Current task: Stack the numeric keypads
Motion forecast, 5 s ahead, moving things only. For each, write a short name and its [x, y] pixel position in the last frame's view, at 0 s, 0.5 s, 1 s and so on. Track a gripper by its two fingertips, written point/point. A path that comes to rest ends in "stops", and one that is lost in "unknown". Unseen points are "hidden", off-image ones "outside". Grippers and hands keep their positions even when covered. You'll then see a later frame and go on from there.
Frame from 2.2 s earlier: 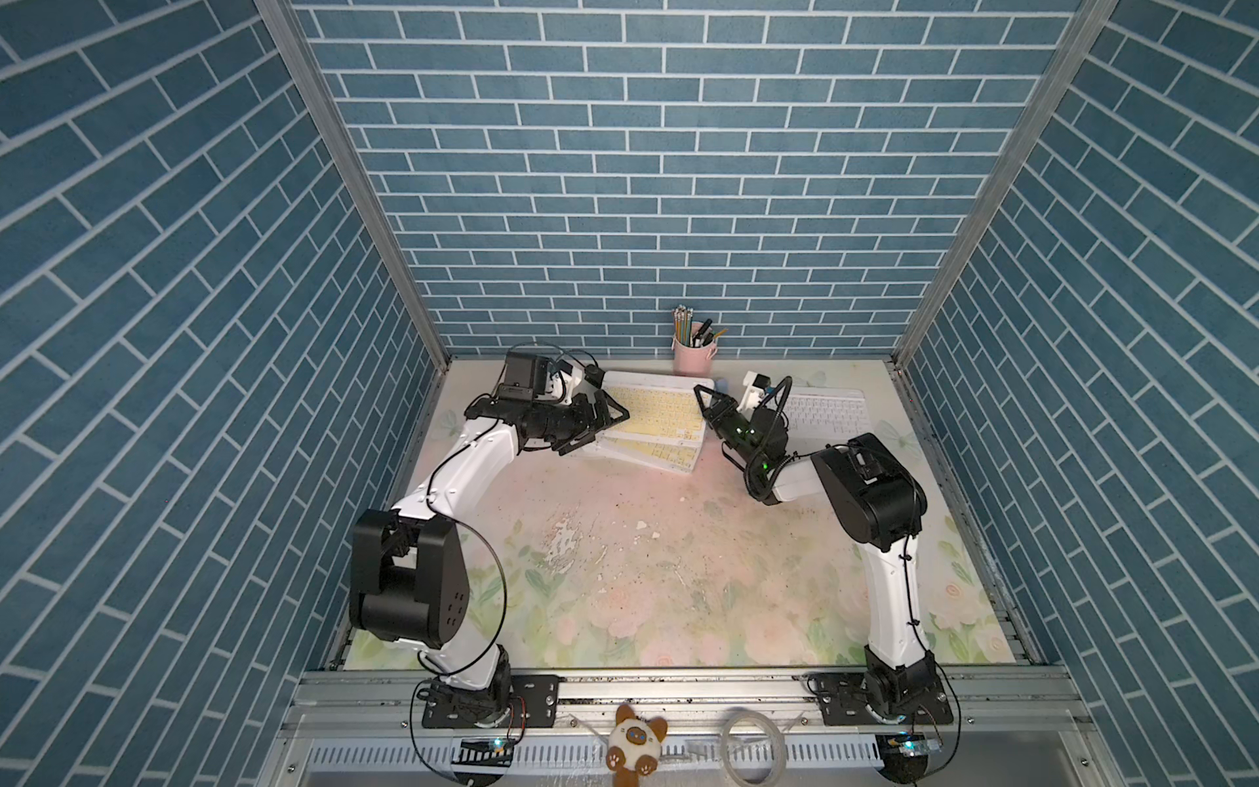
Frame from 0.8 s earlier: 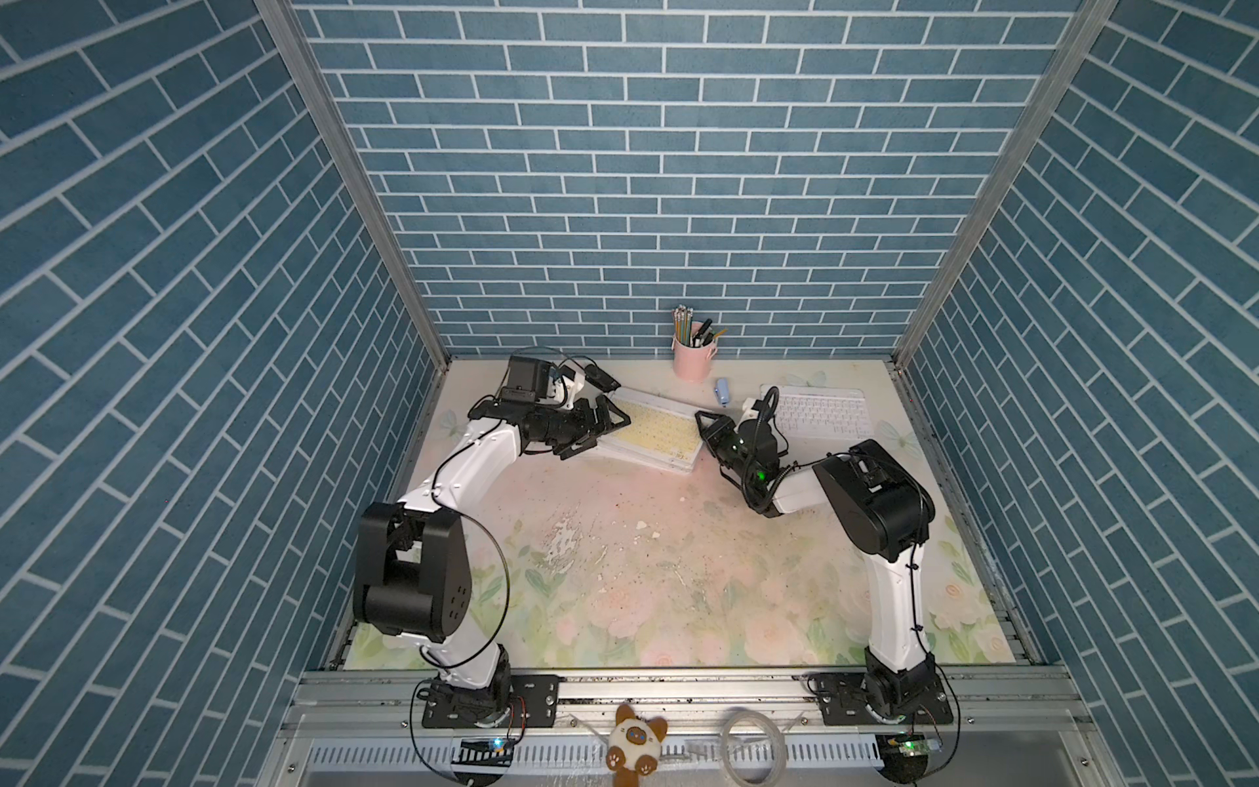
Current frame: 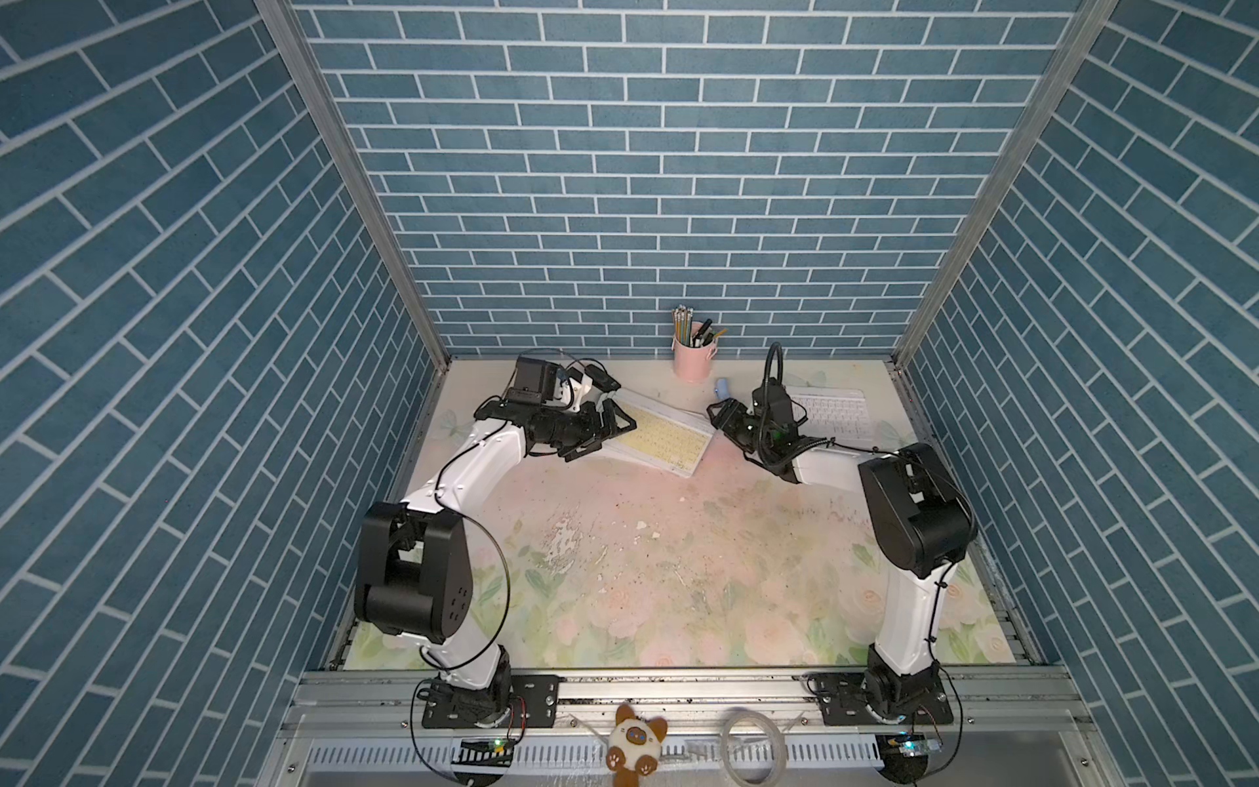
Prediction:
white keypad: [816, 413] [816, 413] [816, 413] [816, 413] [816, 413] [816, 414] [815, 415] [814, 415] [810, 418] [799, 436] [784, 457]
robot's left gripper: [602, 444]/[635, 425] [650, 444]/[689, 437] [668, 452]/[709, 448] stops
robot's right gripper: [709, 407]/[727, 421] [798, 356]/[837, 374] [794, 377]/[831, 389] [800, 371]/[833, 386] [799, 362]/[826, 382] [788, 391]/[823, 403] [792, 404]/[829, 415] [795, 370]/[828, 386] [794, 375]/[826, 392] [784, 407]/[821, 418] [772, 447]/[813, 451]

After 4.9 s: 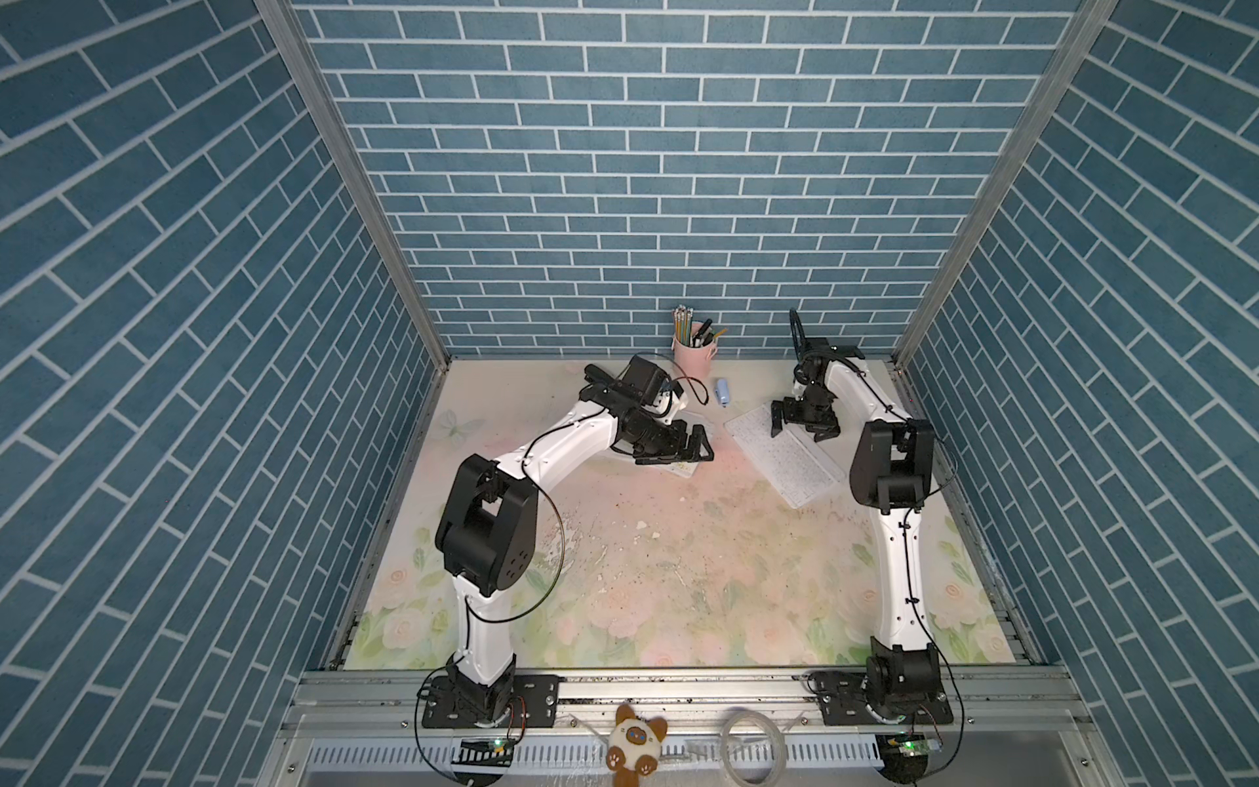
white keypad: [785, 456] [781, 460] [777, 463] [777, 471] [780, 490] [782, 518] [783, 535] [780, 535] [773, 535] [761, 547] [761, 547]
robot's left gripper: [671, 459]/[711, 457] [672, 457]/[712, 455] [665, 455]/[704, 451] [665, 456]/[704, 452] [665, 457]/[704, 452] [676, 481]/[716, 477] [687, 518]/[726, 513] [685, 523]/[724, 518] [678, 510]/[717, 504] [667, 512]/[706, 506] [654, 501]/[693, 495]
robot's right gripper: [773, 437]/[813, 441] [769, 393]/[811, 400] [731, 392]/[768, 399] [723, 397]/[759, 406] [735, 436]/[773, 440] [770, 444]/[810, 460] [788, 487]/[829, 509] [781, 476]/[822, 493] [746, 469]/[784, 477] [728, 478]/[765, 481] [725, 472]/[760, 477]

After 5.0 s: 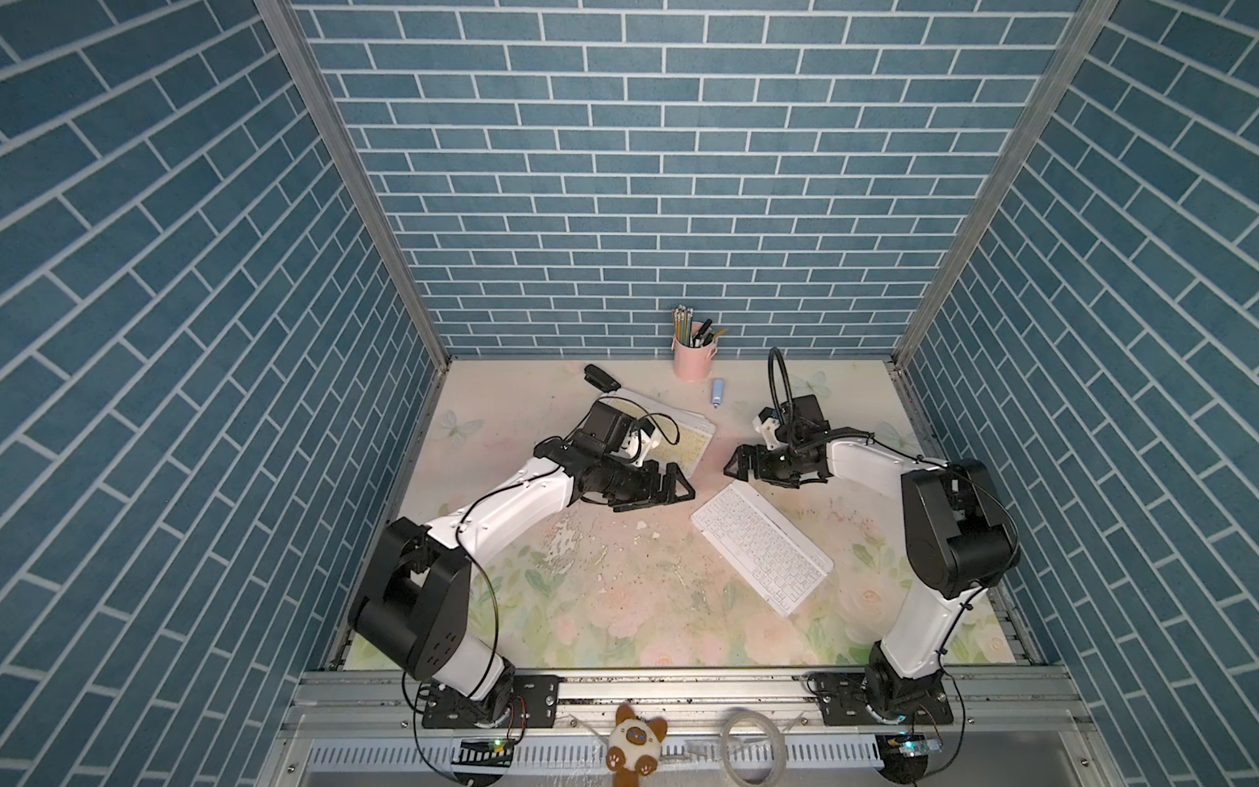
robot's left gripper: [654, 501]/[693, 495] [644, 503]/[683, 496] [645, 504]/[684, 497] [667, 523]/[706, 518] [670, 528]/[709, 522] [675, 524]/[713, 518] [677, 525]/[716, 520] stops
robot's right gripper: [725, 472]/[760, 477] [697, 477]/[730, 478] [753, 460]/[790, 472] [817, 545]/[853, 581] [808, 522]/[833, 559] [803, 516]/[825, 553] [802, 515]/[823, 549] [799, 511]/[822, 543] [796, 509]/[817, 540] [796, 508]/[816, 537] [795, 503]/[814, 530]

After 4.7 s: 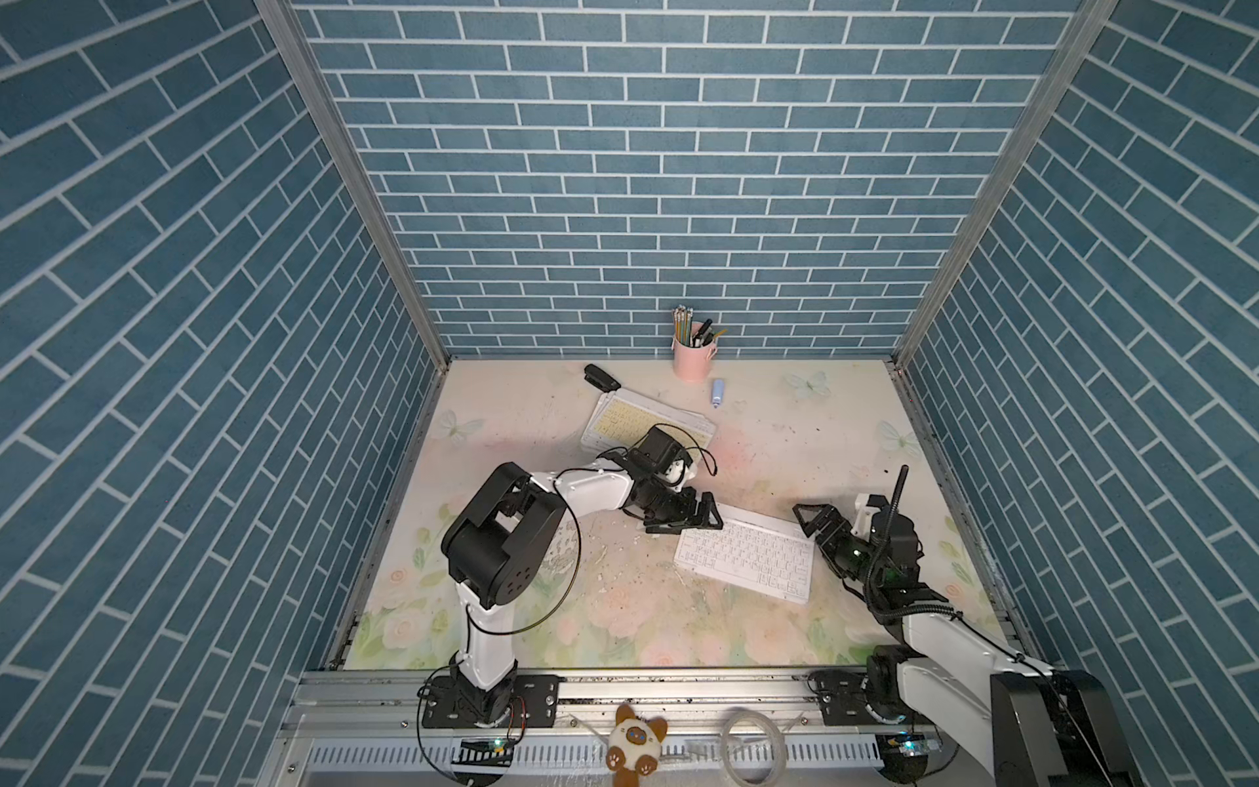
white keypad: [746, 551] [746, 543] [748, 532] [744, 521] [739, 516] [737, 518] stops
robot's right gripper: [795, 508]/[815, 537] [797, 493]/[815, 517] [790, 477]/[808, 498] [785, 457]/[801, 475] [780, 439]/[794, 461] [772, 444]/[789, 468] [765, 445]/[783, 467] [758, 453]/[781, 470] [752, 449]/[774, 463] [754, 446]/[770, 457] [761, 442]/[773, 458]

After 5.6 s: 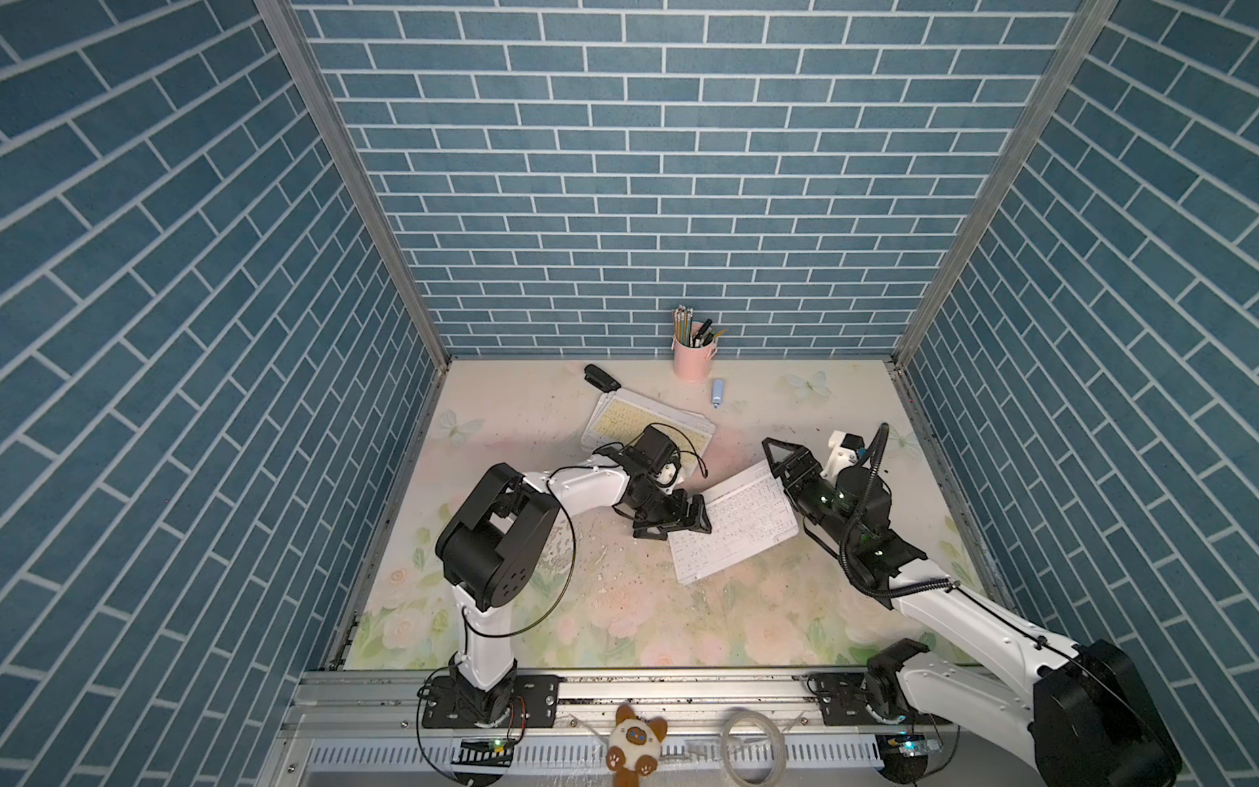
white keypad: [730, 521] [725, 521] [721, 519] [708, 487] [677, 433] [664, 422] [659, 425] stops
robot's left gripper: [669, 536]/[711, 530] [666, 532]/[707, 526] [670, 521]/[710, 515] [620, 425]/[654, 412] [604, 429]/[636, 410] [605, 439]/[638, 420] stops
robot's right gripper: [764, 442]/[777, 466] [749, 458]/[765, 476] [756, 495]/[758, 497] [747, 450]/[749, 452] [710, 406]/[711, 407] [695, 397]/[696, 398] [691, 415]/[691, 416] [692, 421]/[693, 424] [694, 416]/[700, 426] [702, 417]/[713, 429] [707, 412]/[736, 433]

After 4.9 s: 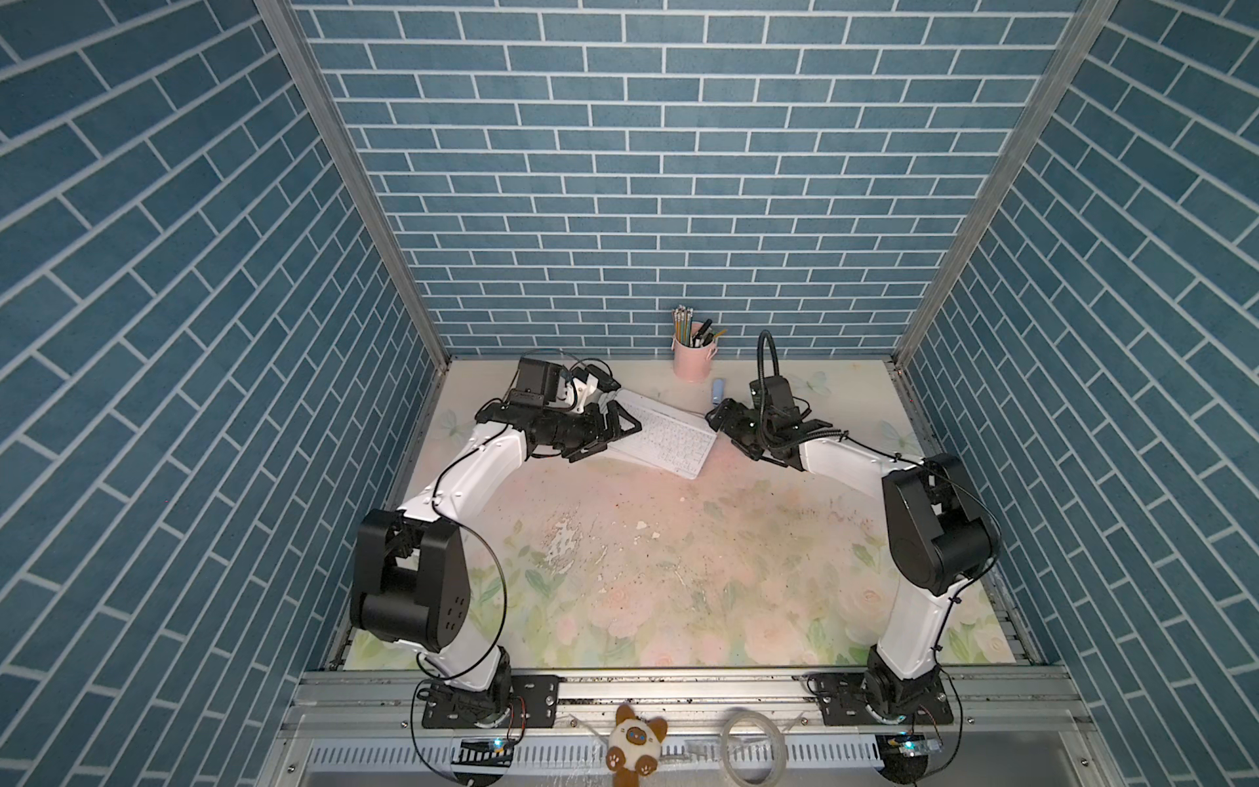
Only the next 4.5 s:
robot's left gripper: [607, 444]/[639, 426] [607, 445]/[640, 428] [608, 445]/[640, 428] [606, 445]/[638, 427] [606, 444]/[637, 426] [604, 445]/[636, 427] [506, 431]/[551, 414] [446, 480]/[494, 463] [473, 475]/[523, 467] [480, 466]/[529, 461]
robot's right gripper: [708, 416]/[734, 436] [688, 430]/[722, 451] [678, 417]/[712, 438] [673, 416]/[707, 436] [669, 413]/[704, 432] [681, 429]/[721, 437] [798, 414]/[846, 425] [850, 446]/[901, 452] [851, 457]/[905, 464] [841, 480]/[892, 486]

